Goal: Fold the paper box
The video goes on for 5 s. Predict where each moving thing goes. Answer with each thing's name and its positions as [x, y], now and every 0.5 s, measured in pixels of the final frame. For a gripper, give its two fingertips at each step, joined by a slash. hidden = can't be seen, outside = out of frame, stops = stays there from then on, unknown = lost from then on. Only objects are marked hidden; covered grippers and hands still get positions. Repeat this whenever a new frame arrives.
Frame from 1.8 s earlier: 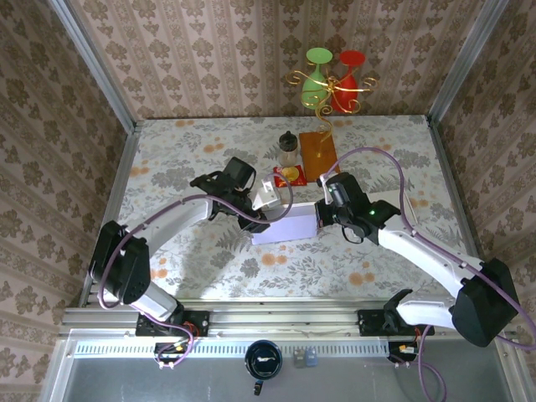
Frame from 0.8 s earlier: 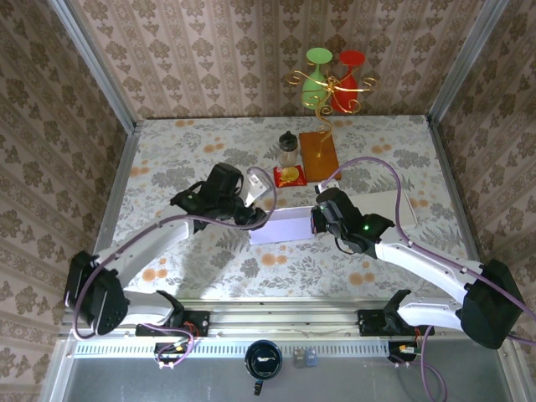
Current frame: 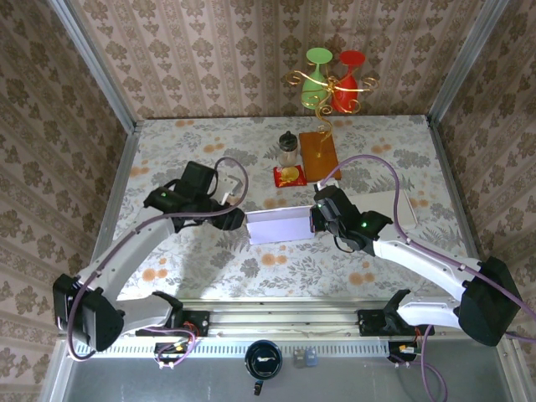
robot's left gripper: [230, 213]/[241, 219] [233, 213]/[244, 219] [239, 213]/[244, 217] [243, 214]/[245, 215] [245, 213]/[245, 213] [246, 214]/[246, 214] stops
robot's right gripper: [316, 210]/[317, 210] [316, 210]/[316, 209] [316, 210]/[316, 209] [316, 210]/[316, 209] [315, 209]/[316, 209] [315, 208]/[316, 208] [315, 209]/[316, 208] [315, 208]/[315, 208] [314, 209]/[315, 209] [313, 211]/[317, 210] [312, 209]/[329, 216]

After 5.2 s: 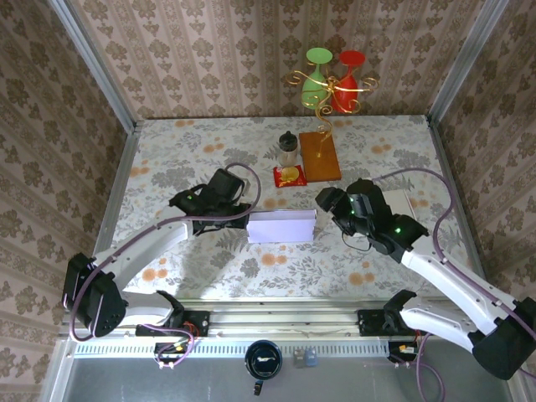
lavender paper box: [281, 226] [281, 226] [281, 226] [281, 227] [281, 227] [281, 227] [281, 227] [281, 228] [282, 228] [289, 230] [295, 233]
robot's left gripper: [245, 218]/[245, 218] [245, 217]/[245, 217] [245, 218]/[245, 218] [245, 218]/[245, 218] [239, 222]/[249, 222] [232, 216]/[244, 211] [240, 220]/[248, 214] [242, 222]/[248, 218] [248, 221]/[250, 219] [253, 226]/[255, 226] [258, 255]/[262, 256]
robot's right gripper: [319, 198]/[332, 212] [316, 201]/[318, 222] [312, 206]/[313, 221] [313, 211]/[314, 221] [314, 213]/[314, 222] [314, 215]/[315, 223] [314, 216]/[315, 224] [314, 217]/[315, 224] [315, 218]/[316, 225] [319, 222]/[323, 230] [329, 253]/[334, 261]

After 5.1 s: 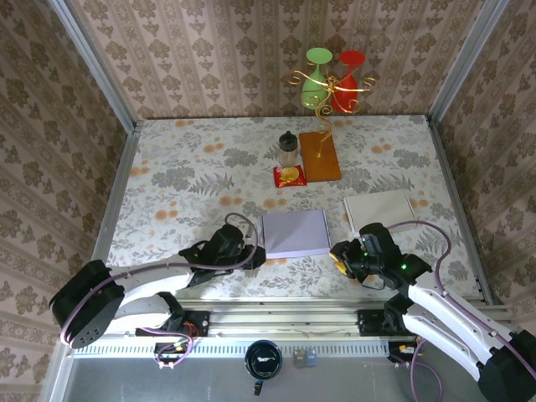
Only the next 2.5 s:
robot's left gripper: [258, 253]/[265, 254] [236, 215]/[259, 208] [189, 199]/[215, 189] [169, 205]/[200, 199] [164, 204]/[195, 203] [163, 198]/[191, 197]
robot's right gripper: [331, 253]/[336, 262] [333, 212]/[356, 229] [378, 198]/[411, 208] [364, 200]/[394, 202] [360, 186]/[389, 187] [362, 185]/[391, 187]

